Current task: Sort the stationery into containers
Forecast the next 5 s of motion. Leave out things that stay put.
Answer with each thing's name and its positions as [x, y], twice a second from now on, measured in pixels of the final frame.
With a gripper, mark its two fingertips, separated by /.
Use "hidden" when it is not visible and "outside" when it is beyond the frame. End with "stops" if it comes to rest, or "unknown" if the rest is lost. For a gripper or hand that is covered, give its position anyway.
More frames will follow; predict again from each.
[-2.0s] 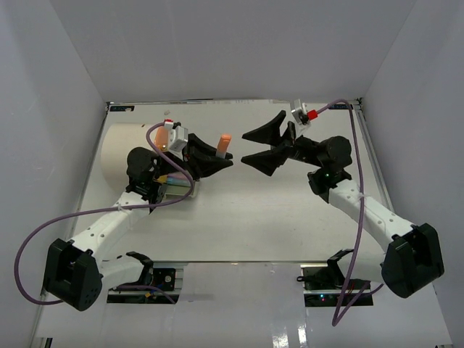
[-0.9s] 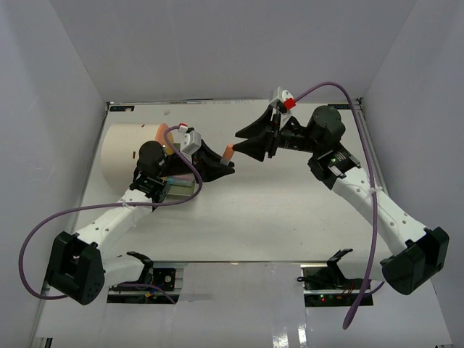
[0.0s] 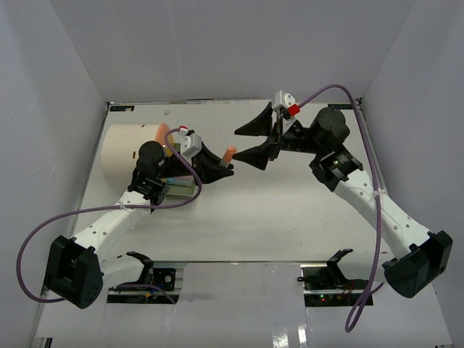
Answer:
orange-capped highlighter: [228, 157] [228, 157] [227, 157] [227, 157] [227, 155] [227, 154] [226, 153] [227, 158] [227, 157] [228, 149] [229, 140]
robot's left gripper: [234, 167]/[234, 171] [234, 167]/[234, 171] [234, 166]/[234, 171] [234, 167]/[234, 171] [234, 165]/[234, 169] [234, 162]/[235, 166] [234, 162]/[234, 167] [234, 166]/[235, 170] [234, 173]/[235, 177] [235, 172]/[236, 176] [232, 152]/[234, 155]
robot's right gripper: [232, 155]/[234, 132] [223, 152]/[223, 138] [220, 154]/[219, 147] [219, 155]/[219, 149] [219, 154]/[218, 149] [219, 152]/[218, 147] [217, 153]/[217, 147] [219, 155]/[219, 149] [220, 161]/[219, 156] [224, 165]/[224, 152] [250, 167]/[256, 140]

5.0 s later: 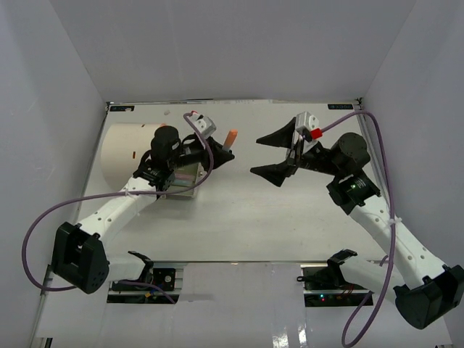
orange-capped highlighter: [229, 141] hidden hidden [189, 178] [189, 178] [189, 178] [189, 178] [183, 177] hidden hidden hidden
grey-green drawer: [183, 170] [183, 170] [183, 170] [183, 170] [183, 170] [183, 170] [183, 170] [175, 170] [166, 169] stops
robot's left gripper: [232, 152]/[234, 155] [196, 156]/[200, 156] [186, 167]/[192, 168] [184, 154]/[205, 157] [163, 113]/[189, 113] [130, 128]/[155, 122] [132, 128]/[156, 123] [139, 130]/[162, 125] [144, 130]/[166, 125] stops
robot's right gripper: [250, 167]/[256, 140] [256, 184]/[268, 165] [257, 186]/[269, 167] [255, 188]/[267, 170] [235, 179]/[244, 163] [211, 181]/[218, 167] [202, 182]/[208, 169] [189, 177]/[194, 164] [176, 175]/[181, 162] [173, 174]/[178, 162] [193, 161]/[202, 148]

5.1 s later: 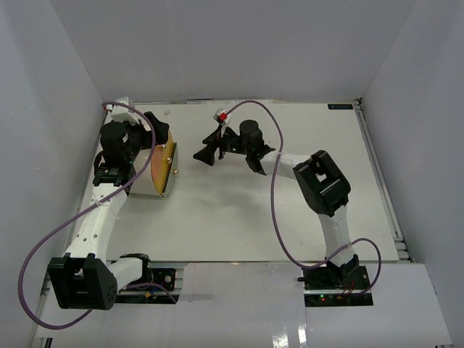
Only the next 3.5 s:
robot's left gripper: [145, 129]/[168, 125] [145, 129]/[168, 125] [148, 129]/[170, 126] [151, 129]/[172, 126] [151, 129]/[172, 126] [139, 128]/[162, 123] [118, 125]/[146, 121] [107, 150]/[138, 148]
robot's right gripper: [193, 156]/[202, 143] [177, 168]/[184, 156] [169, 169]/[174, 157] [167, 171]/[173, 159] [175, 175]/[184, 163] [232, 132]/[249, 119] [310, 136]/[340, 129] [332, 158]/[364, 152]

